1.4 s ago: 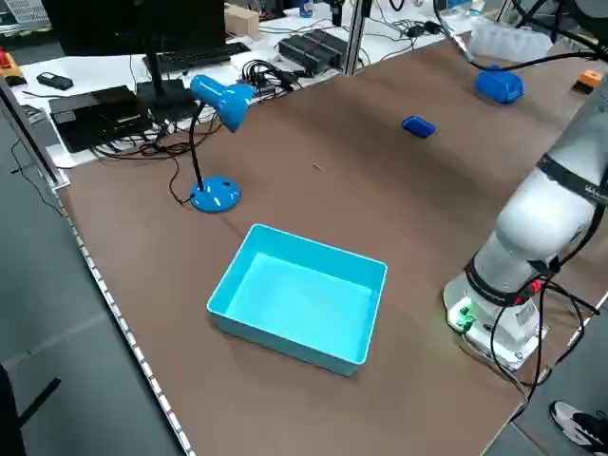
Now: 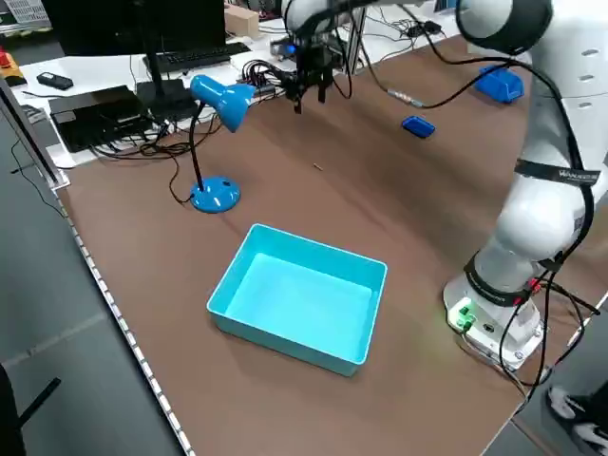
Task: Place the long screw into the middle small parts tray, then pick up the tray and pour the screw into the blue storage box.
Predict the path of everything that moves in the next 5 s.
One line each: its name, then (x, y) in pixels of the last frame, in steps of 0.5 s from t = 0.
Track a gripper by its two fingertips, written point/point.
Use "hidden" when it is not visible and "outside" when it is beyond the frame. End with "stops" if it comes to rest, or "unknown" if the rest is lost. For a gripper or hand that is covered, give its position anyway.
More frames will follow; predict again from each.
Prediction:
long screw: (317, 167) (317, 167) (317, 167) (317, 167) (317, 167) (317, 165) (317, 163) (344, 150) (378, 133) (412, 117) (419, 118)
left gripper: (298, 112)/(322, 102) (303, 133)/(324, 122) (308, 154)/(326, 143) (312, 167)/(326, 158) (314, 170)/(322, 165) (315, 168)/(321, 164) (316, 165)/(320, 162) (343, 151)/(347, 149) (377, 135)/(381, 132) (411, 118)/(415, 116) (418, 115)/(425, 111)

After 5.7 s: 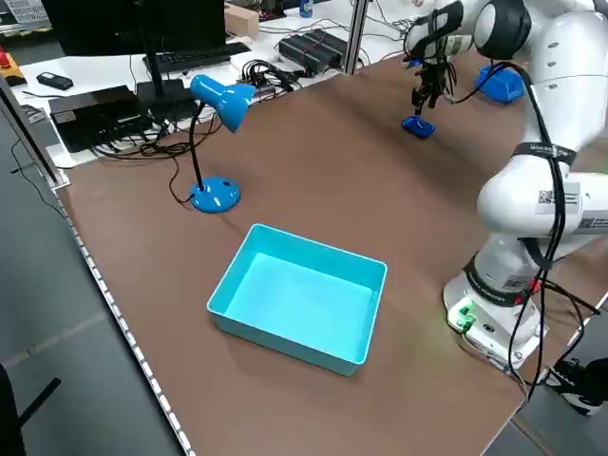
left gripper: (417, 115)/(431, 107) (406, 94)/(425, 86) (393, 74)/(417, 67) (374, 59)/(400, 52) (354, 45)/(384, 38) (339, 33)/(371, 27) (341, 34)/(374, 27) (339, 29)/(370, 21) (336, 23)/(367, 15) (336, 19)/(368, 12) (336, 14)/(369, 9)
right gripper: outside outside (453, 61)/(458, 63) (444, 83)/(450, 86) (436, 104)/(441, 108) (428, 122)/(434, 126) (427, 124)/(432, 127) (427, 125)/(431, 128) (427, 126)/(431, 128) (426, 123)/(430, 125) (426, 121)/(429, 123)

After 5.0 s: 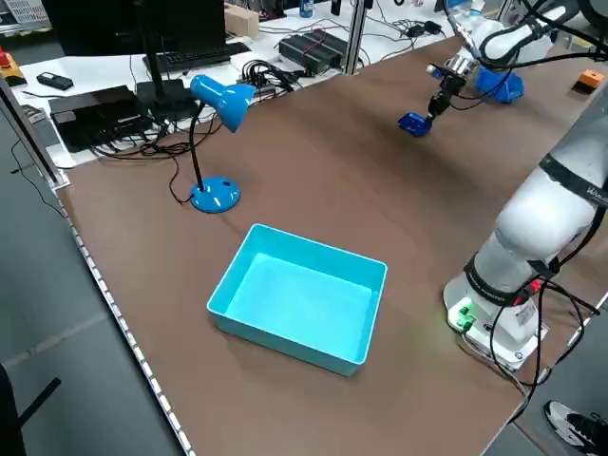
small blue parts tray: (414, 124) (413, 116) (441, 88) (469, 60) (490, 45) (500, 49) (511, 54) (513, 56) (510, 57) (507, 56) (503, 50)
right gripper: (426, 121)/(429, 123) (425, 112)/(428, 114) (451, 84)/(455, 85) (478, 55)/(482, 57) (498, 39)/(502, 41) (507, 42)/(511, 44) (517, 45)/(521, 46) (517, 47)/(522, 48) (512, 48)/(517, 49) (508, 47)/(513, 48) (509, 40)/(513, 41)

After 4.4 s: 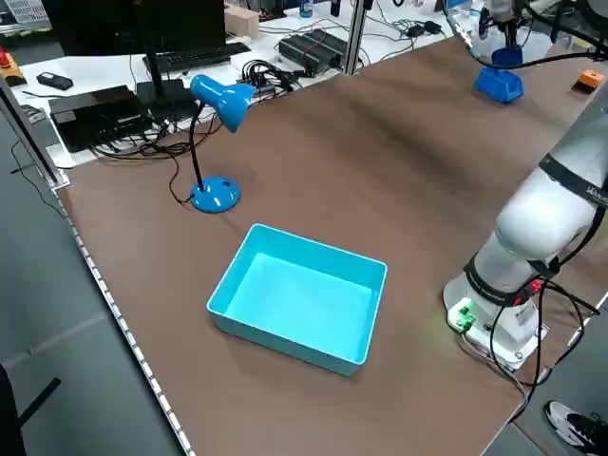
small blue parts tray: (507, 57) (504, 51) (501, 46) (471, 45) (445, 71) (424, 101) (419, 120) (417, 128) stops
right gripper: (508, 48)/(513, 49) (509, 42)/(513, 43) (509, 35)/(513, 36) (482, 40)/(486, 42) (457, 67)/(461, 69) (436, 97)/(439, 99) (430, 115)/(434, 117) (428, 122)/(432, 124) (425, 117)/(432, 120) outside outside

